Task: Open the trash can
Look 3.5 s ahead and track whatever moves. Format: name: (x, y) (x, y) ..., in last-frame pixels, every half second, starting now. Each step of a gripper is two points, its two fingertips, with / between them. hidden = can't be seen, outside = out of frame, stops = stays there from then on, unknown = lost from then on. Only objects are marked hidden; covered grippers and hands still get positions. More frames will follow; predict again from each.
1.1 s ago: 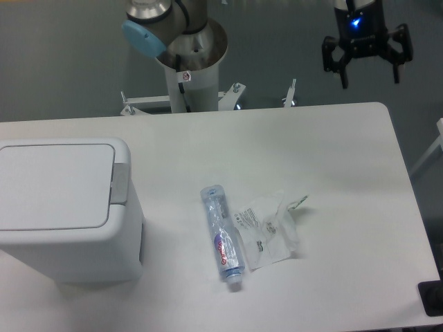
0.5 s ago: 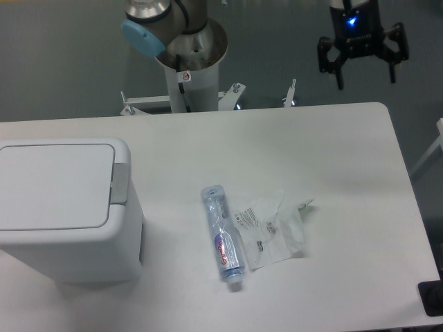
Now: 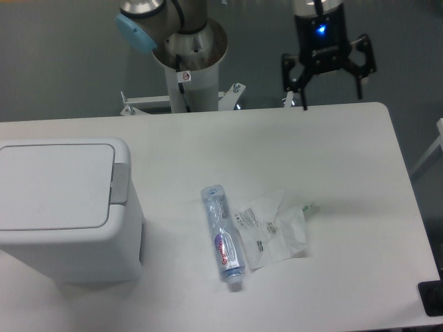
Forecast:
white trash can lid: (54, 186) (54, 186) (54, 186) (54, 186) (54, 186) (43, 180) (3, 162) (1, 169)
gripper: (356, 95)/(307, 106) (293, 124)/(244, 132) (219, 157)/(169, 159) (190, 181)/(138, 179) (183, 192)/(132, 190) (176, 195)/(125, 193) (177, 196)/(126, 193) (184, 190)/(130, 187)

